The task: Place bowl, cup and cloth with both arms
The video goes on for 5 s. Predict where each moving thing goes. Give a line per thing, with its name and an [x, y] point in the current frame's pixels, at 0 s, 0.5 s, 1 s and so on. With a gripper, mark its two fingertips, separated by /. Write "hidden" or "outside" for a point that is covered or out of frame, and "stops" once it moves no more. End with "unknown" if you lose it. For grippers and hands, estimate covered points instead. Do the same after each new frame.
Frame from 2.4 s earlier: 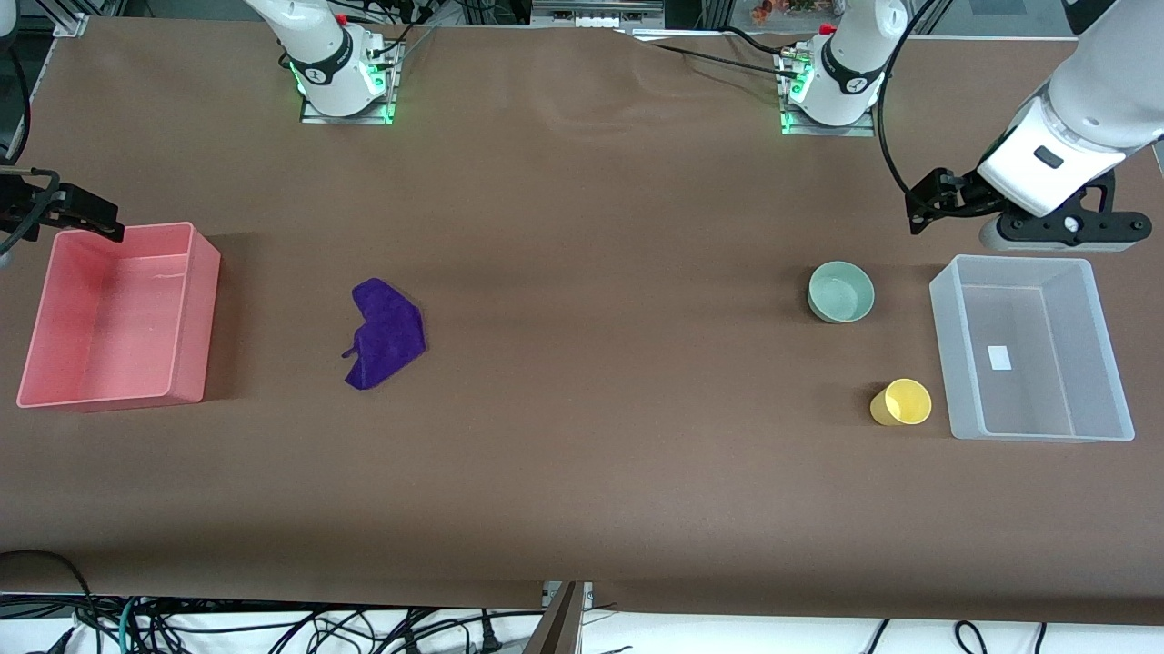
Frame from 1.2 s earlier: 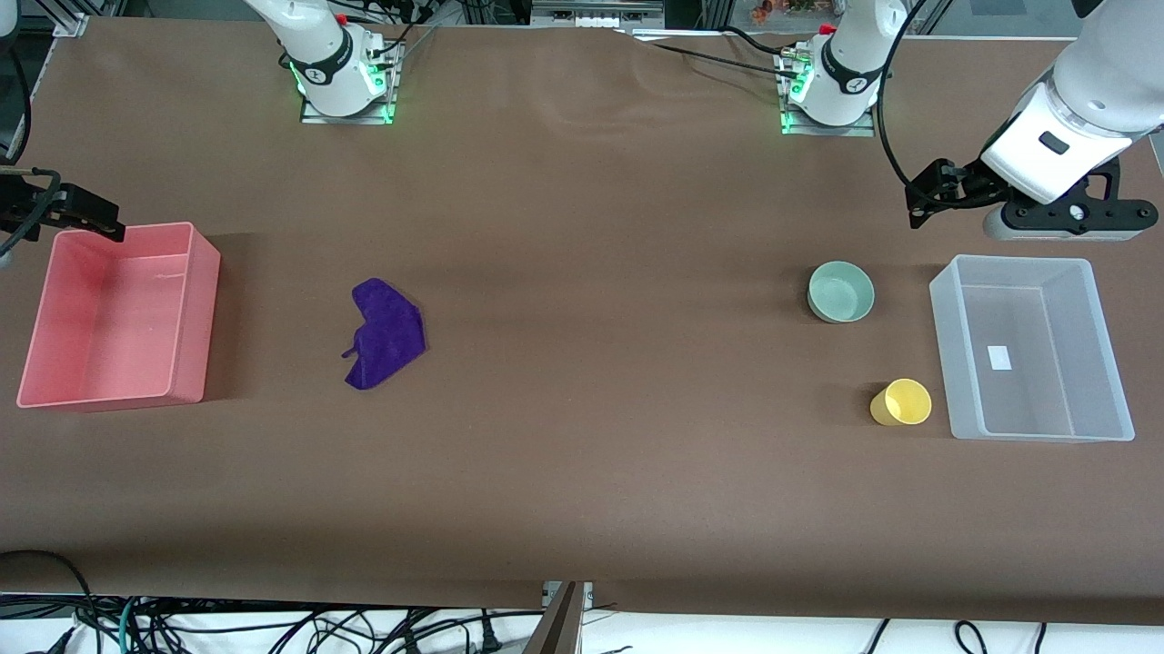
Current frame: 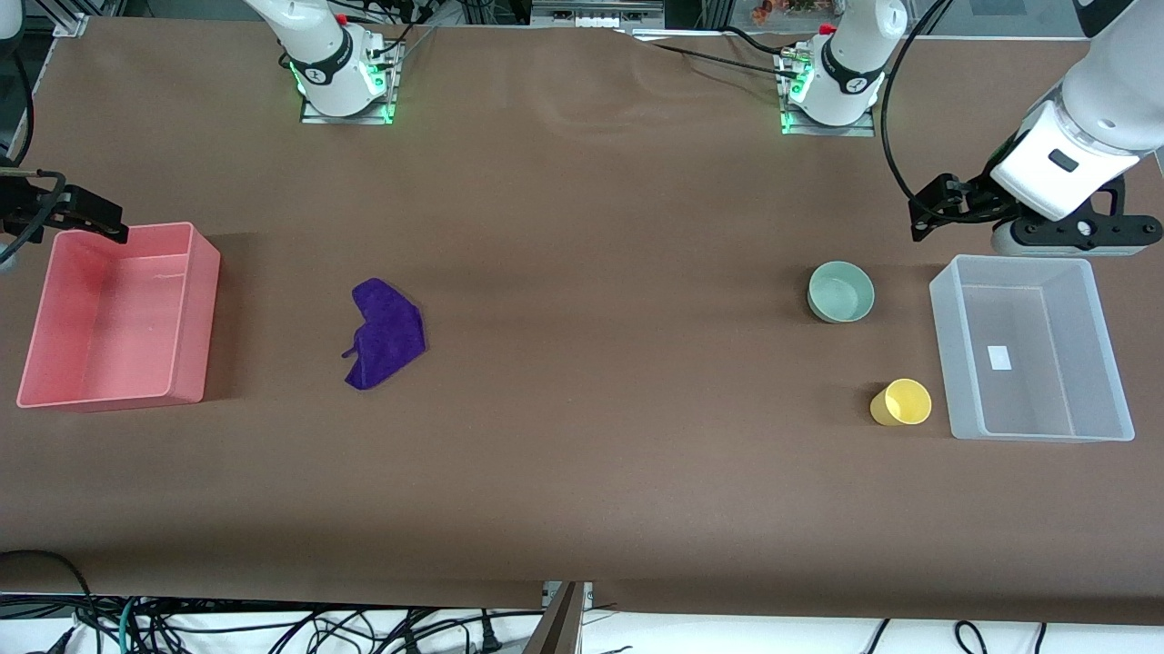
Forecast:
purple cloth: [386, 334] [386, 334] [386, 334] [386, 334] [386, 334] [386, 334] [387, 336] [298, 313] [206, 288] [120, 266] [141, 290]
green bowl: [840, 291] [840, 291] [840, 291] [840, 291] [840, 291] [840, 291] [838, 292] [891, 296] [945, 300] [999, 305] [1009, 331]
robot's left gripper: [917, 234]/[992, 234] [924, 234]/[998, 233] [925, 234]/[999, 233] [916, 265]/[984, 270] [872, 309]/[926, 314] [839, 289]/[886, 298] [845, 285]/[876, 296] [861, 302]/[862, 302] [914, 316]/[915, 317] [1034, 320]/[1036, 321] [1043, 345]/[1046, 347]
robot's right gripper: [43, 235]/[121, 236] [55, 237]/[133, 236] [62, 239]/[140, 237] [176, 294]/[236, 292] [287, 326]/[336, 327] [338, 345]/[383, 344] [368, 349]/[382, 349] [277, 338]/[279, 338] [83, 270]/[86, 269] [94, 270]/[96, 269] [90, 291]/[111, 286]

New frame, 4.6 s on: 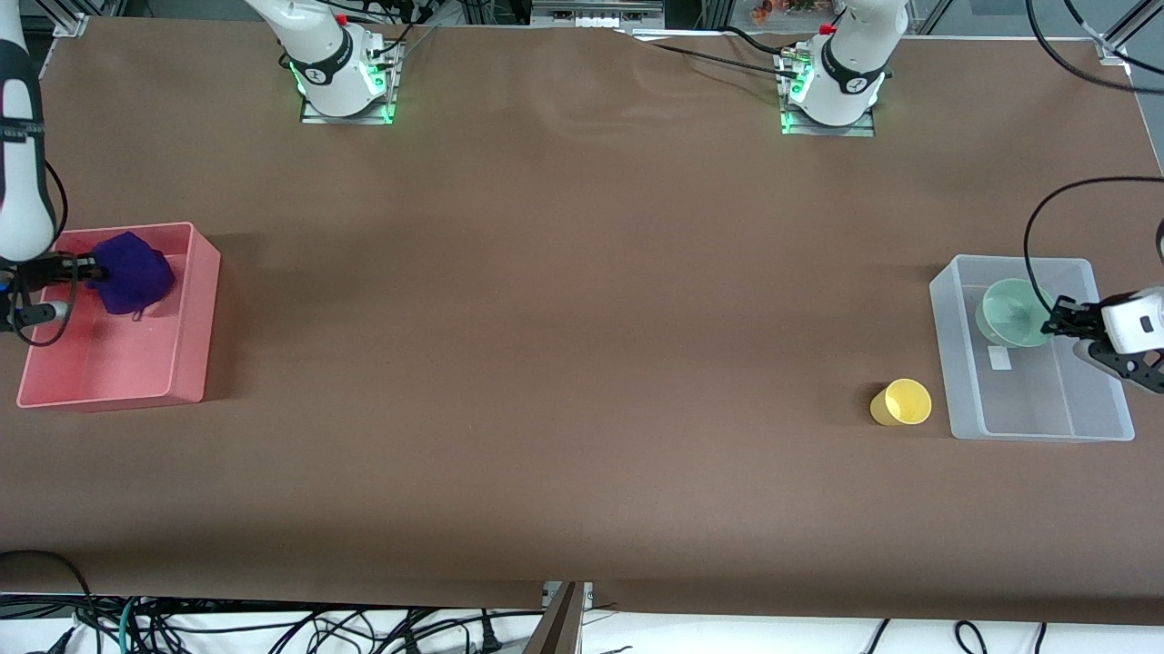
purple cloth: [131, 273] [145, 295] stops
green bowl: [1013, 312] [1008, 337] [1008, 338] hidden hidden hidden [1008, 338] stops
yellow cup: [900, 403] [900, 403] [900, 403] [900, 405] [900, 406] [916, 397] [970, 363] [1023, 329] stops
robot's left gripper: [1045, 326]/[1047, 327] [1043, 348]/[1052, 353] [1048, 363]/[1098, 395] [928, 394]/[970, 437] [906, 409]/[926, 436] [930, 423]/[931, 425] [1016, 364]/[1018, 365] [1051, 341]/[1052, 342] [1044, 332]/[1051, 339] [1065, 309]/[1104, 346] [1056, 286]/[1121, 316]
robot's right gripper: [103, 274]/[105, 274] [64, 300]/[97, 293] [43, 285]/[110, 280] [65, 240]/[141, 236] [21, 217]/[104, 215] [30, 210]/[108, 210] [41, 214]/[117, 214] stops

